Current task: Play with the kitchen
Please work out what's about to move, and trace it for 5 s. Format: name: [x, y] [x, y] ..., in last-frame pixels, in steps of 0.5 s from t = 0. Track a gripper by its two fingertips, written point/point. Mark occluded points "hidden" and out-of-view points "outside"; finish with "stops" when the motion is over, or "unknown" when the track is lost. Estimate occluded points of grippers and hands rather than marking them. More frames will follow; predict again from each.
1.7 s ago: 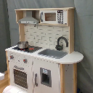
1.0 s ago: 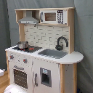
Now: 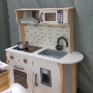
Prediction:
gripper: [3, 61]/[9, 64] [5, 60]/[11, 62] [6, 58]/[12, 60] [7, 57]/[13, 58] [9, 56]/[15, 58] [12, 57]/[12, 57] stops

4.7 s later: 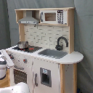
gripper: [12, 57]/[12, 57] [12, 57]/[12, 57] [10, 54]/[13, 60] [9, 55]/[12, 62] [7, 56]/[10, 63] [4, 54]/[7, 62] [2, 50]/[6, 58] [2, 43]/[5, 51] [5, 40]/[7, 48] [10, 38]/[10, 46] [13, 36]/[12, 45]

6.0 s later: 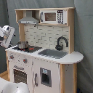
gripper: [15, 37]/[13, 44] [17, 37]/[13, 44] [18, 38]/[14, 45] [19, 39]/[14, 45] [20, 42]/[15, 47] [22, 44]/[16, 49] [23, 43]/[17, 47] [23, 42]/[17, 46] [22, 42]/[16, 46] [22, 43]/[17, 47] [22, 43]/[17, 47]

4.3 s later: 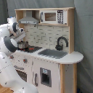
small steel pot: [23, 45] [23, 45] [23, 45] [23, 45] [23, 45] [20, 45] [18, 46] [20, 46] [24, 46] [25, 47] [25, 48]
gripper: [22, 43]/[17, 46] [22, 43]/[17, 47] [22, 45]/[17, 48] [21, 46]/[18, 48] [19, 45]/[19, 45] [16, 45]/[16, 45] [12, 45]/[12, 45] [15, 44]/[15, 44] [19, 44]/[19, 44] [19, 45]/[19, 45] [20, 46]/[20, 46]

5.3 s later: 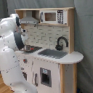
small steel pot: [26, 48] [26, 49] [27, 49] [28, 49] hidden hidden hidden hidden hidden hidden hidden
gripper: [20, 47]/[20, 47] [21, 48]/[21, 48] [22, 48]/[22, 48] [23, 47]/[23, 47] [24, 46]/[24, 46] [25, 46]/[25, 46] [26, 48]/[26, 48] [28, 49]/[28, 49] [30, 48]/[30, 48] [34, 48]/[34, 48] [41, 50]/[41, 50]

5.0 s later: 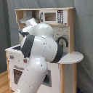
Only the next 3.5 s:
gripper: [41, 50]/[41, 50] [44, 51]/[44, 51] [46, 53]/[46, 53] [47, 53]/[47, 53] [47, 54]/[47, 54] [51, 52]/[44, 56] [46, 48]/[39, 52] [39, 45]/[33, 50]

